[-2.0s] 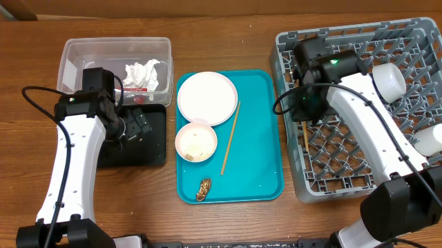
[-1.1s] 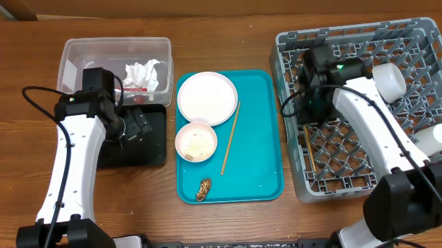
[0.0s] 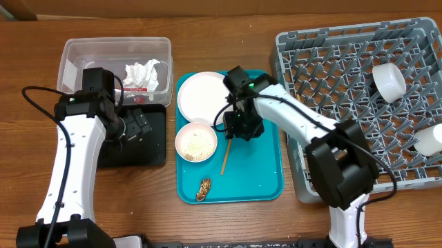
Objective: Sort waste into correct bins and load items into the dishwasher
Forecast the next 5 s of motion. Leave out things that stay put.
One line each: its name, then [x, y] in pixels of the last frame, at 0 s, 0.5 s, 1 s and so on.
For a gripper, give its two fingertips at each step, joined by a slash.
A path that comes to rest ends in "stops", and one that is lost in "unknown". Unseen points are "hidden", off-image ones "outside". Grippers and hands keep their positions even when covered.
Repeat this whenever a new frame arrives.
wooden chopstick: [231, 138] [231, 139] [245, 133] [259, 127] [279, 125] [307, 128] [307, 133] stops
robot's left gripper: [113, 149]/[145, 131] [113, 149]/[145, 131] [113, 149]/[145, 131] [113, 149]/[145, 131] [113, 149]/[145, 131] [113, 149]/[145, 131] [113, 149]/[145, 131] [113, 149]/[145, 131] [113, 147]/[145, 129] [150, 137]/[183, 126] [197, 133]/[231, 138]
robot's right gripper: [227, 138]/[242, 137] [233, 143]/[244, 143] [244, 148]/[247, 148] [253, 153]/[254, 153] [302, 111]/[303, 111] [308, 127]/[308, 127] [302, 124]/[312, 123] [339, 85]/[363, 95] [362, 104]/[390, 124] stops

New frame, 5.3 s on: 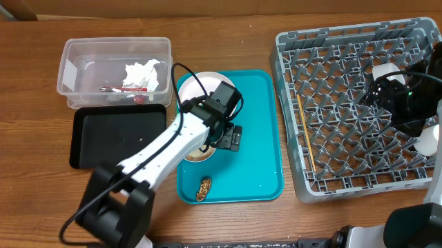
small pink bowl: [196, 142] [195, 141] [191, 143] [160, 134] [143, 130] [130, 128] [127, 123] [127, 117] [119, 118] [114, 118] [136, 122]
white rice: [198, 147] [196, 145] [193, 147] [160, 141] [136, 140] [120, 146] [115, 148] [118, 146] [122, 145] stops
robot's left gripper: [200, 137]/[232, 142] [215, 144]/[215, 144] [210, 147]/[210, 147] [180, 132]/[180, 132] [152, 122]/[152, 122] [130, 122]/[130, 122] [128, 120]/[128, 120] [125, 110]/[125, 110] [120, 109]/[120, 109] [110, 112]/[110, 112] [120, 115]/[120, 114]

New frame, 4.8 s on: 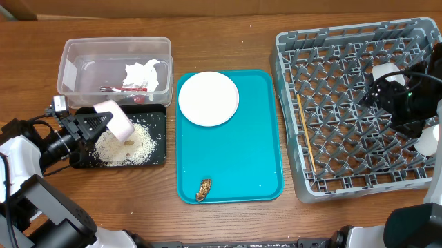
small pink bowl: [115, 121] [168, 124] [220, 134] [240, 135] stops
brown food scrap: [203, 189] [203, 189] [203, 189] [203, 189] [203, 189] [203, 189] [202, 189] [184, 154] [129, 132] [119, 133] [110, 134]
robot's left gripper: [112, 114]/[112, 114] [169, 118]/[169, 118] [242, 143]/[242, 143] [238, 136]/[250, 140] [203, 170]/[225, 176] [196, 182]/[220, 188] [204, 188]/[206, 189] [185, 153]/[186, 153] [128, 126]/[130, 126] [98, 128]/[104, 124] [89, 137]/[112, 124]

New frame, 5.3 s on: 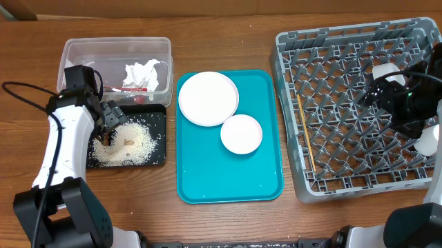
small pink bowl: [242, 134] [242, 134] [242, 134] [242, 134] [242, 135] [244, 130] [277, 99] [330, 53] [374, 20] [381, 39] [366, 54]
robot's right gripper: [359, 103]/[390, 125] [301, 94]/[333, 103] [247, 117]/[280, 116] [243, 132]/[270, 134] [256, 144]/[262, 145] [261, 139]/[261, 139] [300, 98]/[300, 98] [368, 60]/[368, 61] [405, 34]/[405, 34] [397, 60]/[397, 60] [366, 67]/[378, 68]

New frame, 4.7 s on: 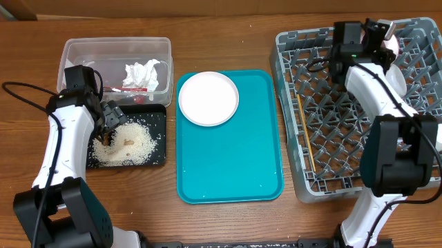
small pink bowl: [383, 47] [353, 60] [348, 65] [349, 65] [349, 65] [349, 65] hidden hidden hidden hidden [349, 65]
pale pink plate: [209, 99] [209, 99] [209, 99] [209, 99] [215, 103] [222, 108] [281, 49] hidden [334, 48] [326, 63] hidden
robot's right gripper: [392, 61]/[393, 61] [348, 73]/[367, 74] [272, 61]/[299, 63] [228, 98]/[252, 98] [240, 113]/[246, 113] [249, 120]/[249, 120] [319, 45]/[319, 45] [387, 43]/[387, 43] [368, 59]/[369, 59] [359, 72]/[359, 72] [330, 74]/[336, 75]

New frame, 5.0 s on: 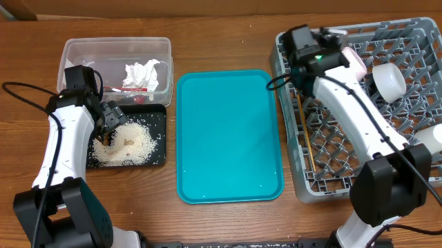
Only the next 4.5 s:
robot's left gripper: [85, 141]/[116, 122] [85, 141]/[116, 122] [85, 141]/[116, 122] [85, 141]/[116, 122] [118, 150]/[150, 137] [140, 154]/[174, 149] [133, 158]/[169, 156] [129, 161]/[165, 159] stops
robot's right gripper: [330, 74]/[336, 75] [308, 86]/[323, 91] [314, 78]/[336, 89] [321, 95]/[351, 107] [330, 102]/[363, 114] [325, 121]/[358, 133] [336, 128]/[372, 139] [339, 132]/[376, 142] [337, 131]/[372, 142] [335, 132]/[371, 143]

